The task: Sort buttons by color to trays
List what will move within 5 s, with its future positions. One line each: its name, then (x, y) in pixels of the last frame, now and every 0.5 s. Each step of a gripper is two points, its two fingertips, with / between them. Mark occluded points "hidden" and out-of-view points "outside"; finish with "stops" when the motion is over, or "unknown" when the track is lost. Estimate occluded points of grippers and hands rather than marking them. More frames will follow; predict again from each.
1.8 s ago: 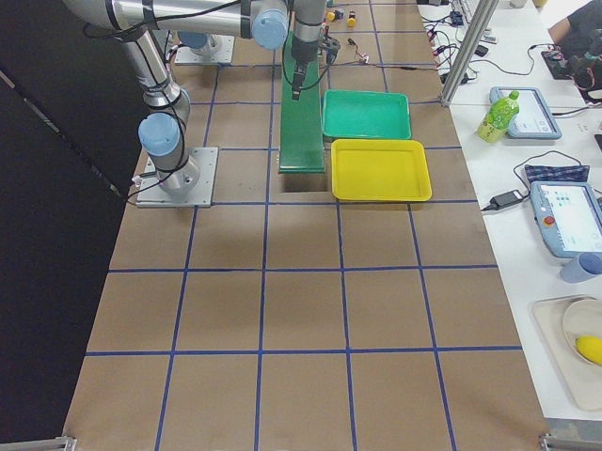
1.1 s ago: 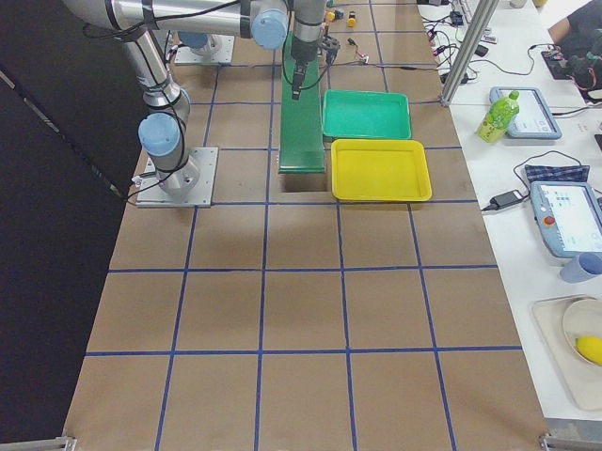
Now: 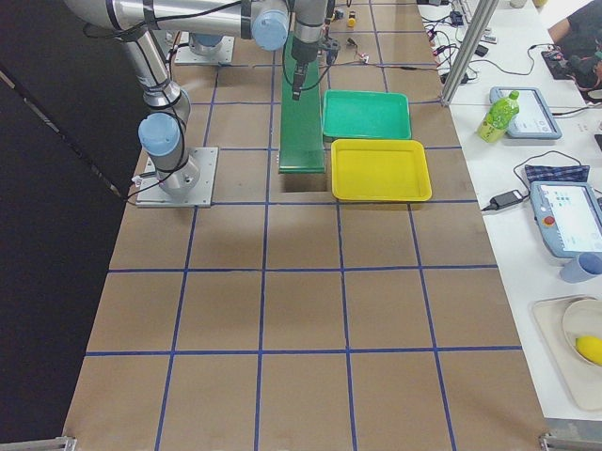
robot's left gripper: (329, 13)/(329, 22) (324, 23)/(322, 32) (321, 27)/(319, 35) (323, 23)/(320, 28) (318, 22)/(311, 26) (311, 34)/(301, 36) (306, 41)/(295, 42) (314, 27)/(295, 32) (322, 4)/(308, 12) (326, 2)/(317, 11) (328, 4)/(317, 11)

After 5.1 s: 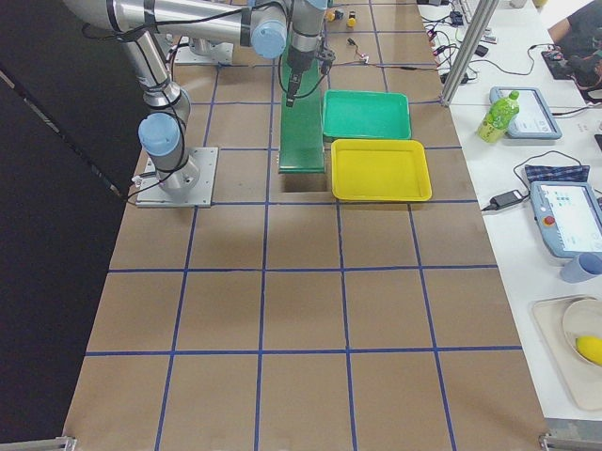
robot's left gripper: (328, 4)/(316, 11) (324, 8)/(308, 11) (325, 12)/(308, 13) (327, 11)/(309, 12) (329, 13)/(311, 13) (327, 17)/(310, 16) (326, 19)/(310, 19) (324, 20)/(313, 20) (323, 14)/(314, 14) (323, 19)/(313, 20) (312, 34)/(301, 35)

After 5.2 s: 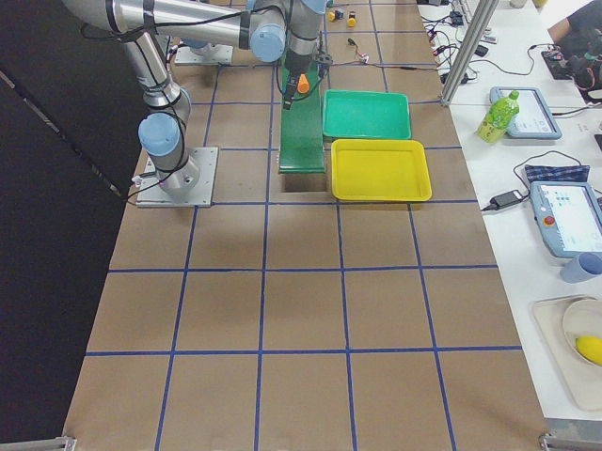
plain orange cylinder: (302, 83) (302, 85) (302, 87) (302, 90) (302, 94) (302, 97) (302, 100) (301, 104) (301, 107) (302, 111) (302, 113)
robot's left gripper: (309, 38)/(298, 39) (313, 35)/(294, 37) (328, 12)/(310, 17) outside/(326, 3) (346, 3)/(333, 9) (344, 11)/(332, 16) (343, 13)/(330, 19) (342, 14)/(331, 19) (336, 6)/(327, 10) (317, 8)/(311, 14) (302, 25)/(300, 33)

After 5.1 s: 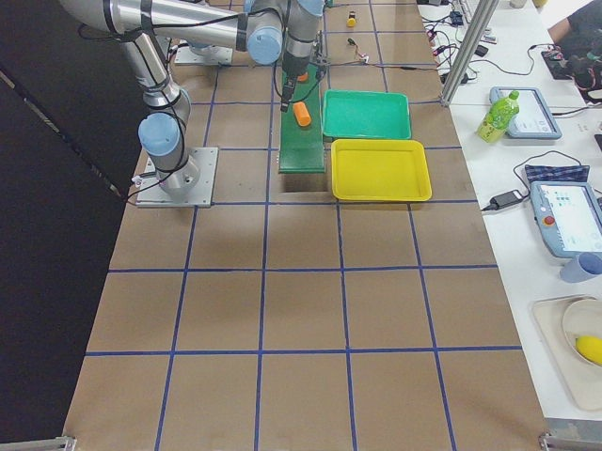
plain orange cylinder: (302, 114) (302, 117) (302, 120) (302, 123) (302, 126) (302, 129) (302, 132) (302, 136) (302, 139) (302, 143) (302, 146)
orange cylinder with white print: (302, 72) (302, 75) (302, 77) (302, 79) (302, 81) (302, 83) (302, 87) (301, 89) (301, 92) (302, 95) (302, 98)
robot's left gripper: (301, 27)/(299, 35) (302, 35)/(302, 43) (309, 29)/(309, 40) (334, 8)/(334, 19) (354, 5)/(354, 15) (356, 11)/(355, 21) (355, 12)/(353, 22) (353, 15)/(352, 24) (348, 14)/(347, 22) (328, 11)/(328, 19) (305, 26)/(305, 35)
robot's right gripper: (288, 95)/(283, 110) (288, 95)/(283, 111) (289, 95)/(285, 110) (290, 95)/(285, 110) (290, 94)/(285, 110) (293, 93)/(288, 109) (299, 91)/(294, 107) (308, 86)/(304, 103) stops

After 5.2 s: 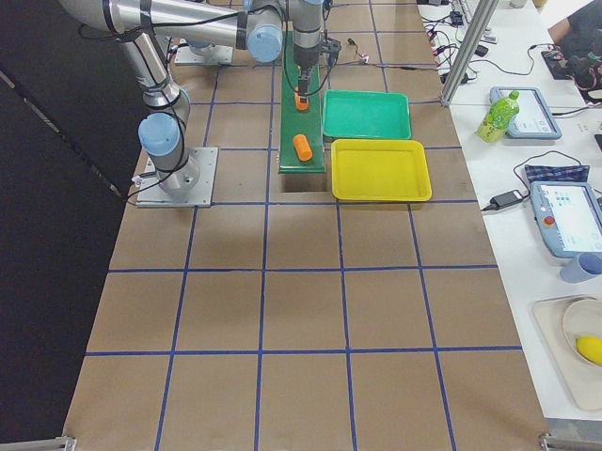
plain orange cylinder: (302, 148) (302, 151) (302, 154) (302, 160) (308, 177) (315, 195) (319, 207) stops
orange cylinder with white print: (302, 100) (302, 102) (302, 105) (302, 109) (302, 113) (302, 116) (302, 119) (302, 122) (302, 125) (302, 129) (302, 133)
robot's left gripper: (302, 30)/(302, 39) (307, 23)/(308, 34) (319, 7)/(321, 17) outside/(327, 4) outside/(323, 1) outside/(318, 5) (322, 4)/(316, 12) (320, 7)/(314, 14) (318, 6)/(315, 10) (313, 8)/(312, 13) (308, 24)/(309, 30)
robot's right gripper: (307, 85)/(303, 102) (307, 85)/(303, 103) (306, 86)/(302, 103) (306, 86)/(302, 103) (306, 86)/(302, 104) (307, 84)/(303, 102) (309, 80)/(304, 98) (309, 80)/(299, 97) (305, 69)/(285, 82) (305, 70)/(282, 77) (314, 78)/(291, 84)

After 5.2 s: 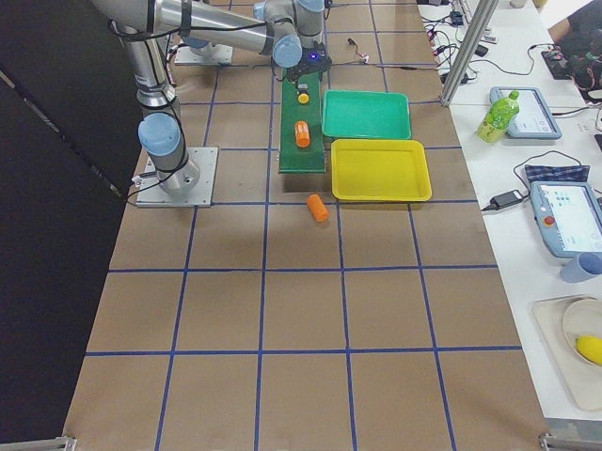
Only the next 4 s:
orange cylinder with white print: (302, 134) (302, 138) (302, 142) (302, 145) (302, 149) (302, 152) (303, 156) (302, 161) (302, 170)
yellow push button: (303, 95) (303, 98) (304, 102) (308, 104) (318, 106) (341, 123) (365, 153) (368, 171) (368, 171)
robot's left gripper: (303, 33)/(304, 38) (299, 41)/(301, 47) (310, 20)/(315, 31) outside/(328, 6) outside outside outside/(322, 5) (329, 2)/(324, 5) outside
robot's right gripper: (319, 81)/(296, 87) (319, 91)/(298, 95) (317, 95)/(296, 99) (312, 101)/(293, 104) (309, 103)/(299, 106) (339, 116)/(330, 120) (369, 146)/(360, 151) (378, 152)/(362, 161) (364, 117)/(345, 130)

